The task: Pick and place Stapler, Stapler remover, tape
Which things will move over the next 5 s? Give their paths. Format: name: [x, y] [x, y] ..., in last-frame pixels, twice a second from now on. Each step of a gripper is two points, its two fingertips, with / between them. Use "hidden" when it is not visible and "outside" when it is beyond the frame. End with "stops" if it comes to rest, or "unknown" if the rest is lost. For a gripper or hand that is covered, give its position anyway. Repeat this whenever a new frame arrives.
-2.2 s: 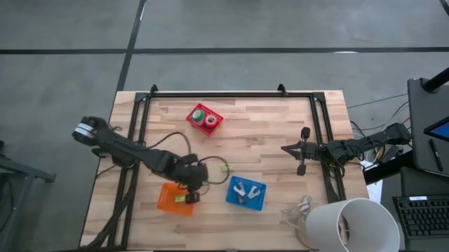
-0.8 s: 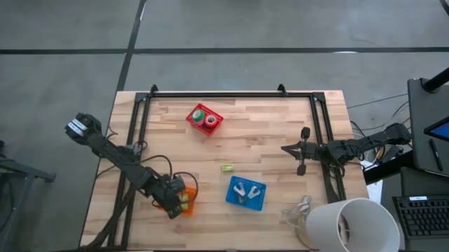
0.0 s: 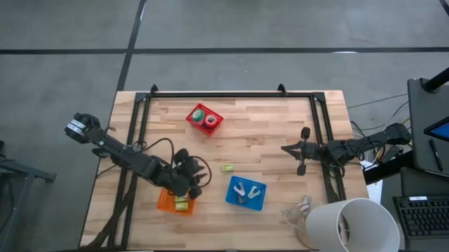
small green staple box: [227, 168] [227, 168] [227, 168] [227, 168] [226, 167] [224, 166] [224, 168] [222, 170] [214, 178] [193, 192] [183, 199]
robot's left gripper: [205, 167]/[207, 172] [218, 155]/[221, 164] [228, 156]/[230, 166] [229, 160]/[231, 170] [224, 155]/[226, 164] [225, 157]/[228, 167] [226, 159]/[227, 168] [225, 162]/[226, 167] [215, 174]/[215, 179] [193, 195]/[193, 200] [181, 191]/[183, 198]

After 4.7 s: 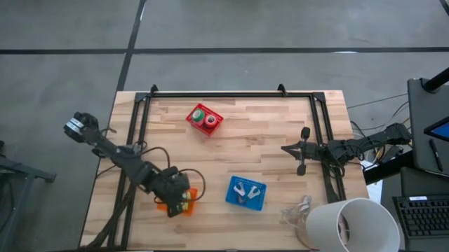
robot's left gripper: [186, 194]/[187, 200] [182, 189]/[184, 196] [213, 173]/[213, 174] [202, 153]/[202, 154] [186, 144]/[186, 145] [180, 143]/[180, 144] [174, 146]/[174, 148] stops

